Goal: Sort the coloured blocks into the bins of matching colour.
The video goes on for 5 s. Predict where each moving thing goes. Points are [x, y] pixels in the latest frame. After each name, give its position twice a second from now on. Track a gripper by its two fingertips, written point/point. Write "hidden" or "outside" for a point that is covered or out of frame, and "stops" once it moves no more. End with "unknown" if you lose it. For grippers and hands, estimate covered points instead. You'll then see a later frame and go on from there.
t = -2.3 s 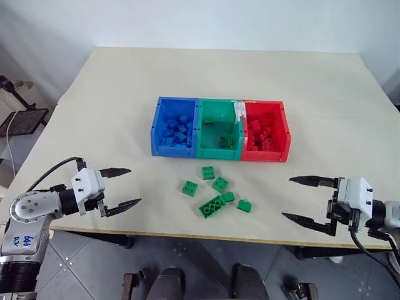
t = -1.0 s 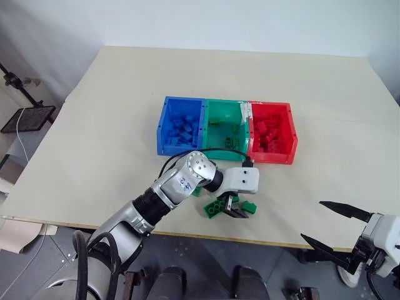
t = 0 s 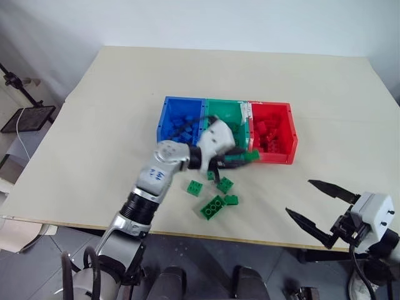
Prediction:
small narrow green brick: [251, 156] [226, 134] [220, 134] [222, 135] [222, 135] [222, 135] hidden hidden hidden [219, 135] [222, 135]
small narrow green brick: [231, 200] [231, 200] [230, 200] [231, 200] [232, 201] [231, 203] [240, 176] [239, 137] [230, 134] [228, 145] [231, 145]
left gripper: [248, 151]/[251, 161] [225, 118]/[236, 134] [181, 128]/[193, 151] [178, 156]/[183, 185] [215, 181]/[219, 209] [232, 195]/[237, 215] [243, 170]/[248, 184] [240, 131]/[246, 142] [204, 128]/[212, 147] [155, 147]/[165, 174] [176, 174]/[186, 203]
right gripper: [308, 181]/[285, 208] [307, 166]/[281, 191] [292, 166]/[271, 193] [285, 172]/[269, 202] [297, 185]/[281, 214] [303, 190]/[286, 219] [304, 184]/[284, 213] [308, 172]/[284, 198] [297, 166]/[274, 192] [278, 166]/[263, 197] [280, 177]/[268, 208]

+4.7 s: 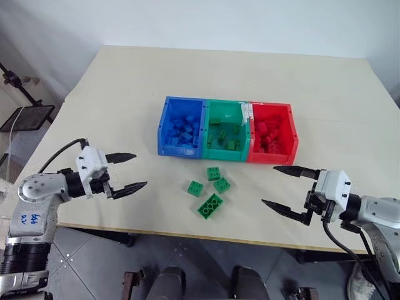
long green brick: [210, 206] [211, 205] [209, 206] [217, 181] [225, 126] [213, 136] stops
square green brick: [222, 185] [222, 185] [221, 184] [221, 185] [222, 185] [220, 185] [222, 185] [220, 185] [220, 185] [222, 171] [226, 149]
left gripper: [137, 156]/[148, 182] [202, 186]/[211, 216] [211, 194]/[219, 223] [213, 175]/[219, 190] [219, 122]/[230, 134] [219, 114]/[234, 137] [141, 152]/[152, 177] [189, 164]/[191, 194] [215, 171]/[219, 196] [224, 161]/[228, 181] [225, 140]/[231, 156]
right gripper: [273, 167]/[261, 199] [285, 184]/[273, 214] [286, 186]/[273, 217] [290, 177]/[273, 207] [296, 167]/[275, 194] [296, 157]/[271, 182] [277, 155]/[258, 184] [280, 165]/[265, 193] [294, 176]/[275, 201] [304, 175]/[282, 200] [310, 169]/[285, 193]

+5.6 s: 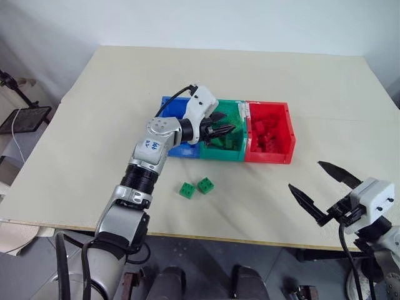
square green brick: [231, 121] [224, 140] [227, 141] stops
square green brick: [206, 186] [202, 186] [205, 186] [206, 185] [209, 175] [224, 141] [225, 125] stops
square green brick: [187, 191] [184, 191] [187, 191] [188, 191] [188, 190] [188, 190] [186, 191] [186, 191] [186, 191] [186, 191] [204, 168]
left gripper: [227, 115]/[236, 126] [164, 140]/[173, 164] [175, 157]/[185, 181] [202, 170]/[211, 192] [205, 168]/[212, 183] [218, 133]/[229, 147] [208, 115]/[222, 136] [143, 146]/[155, 170] [142, 167]/[147, 192] [182, 177]/[179, 198] [203, 161]/[205, 175]
right gripper: [317, 162]/[288, 184] [285, 155]/[264, 183] [277, 163]/[261, 191] [276, 174]/[262, 202] [283, 180]/[267, 209] [301, 166]/[277, 191] [307, 165]/[281, 187] [276, 174]/[262, 203] [271, 181]/[261, 213] [286, 193]/[274, 224] [302, 188]/[282, 215]

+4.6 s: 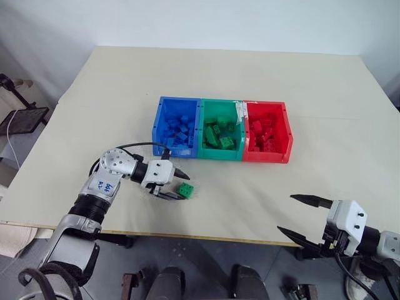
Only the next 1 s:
square green brick: [186, 191] [214, 148] [220, 127]
left gripper: [190, 179]/[186, 199] [211, 141]/[217, 155] [214, 108]/[228, 129]
right gripper: [289, 196]/[277, 226] [312, 180]/[287, 204] [316, 169]/[287, 190]

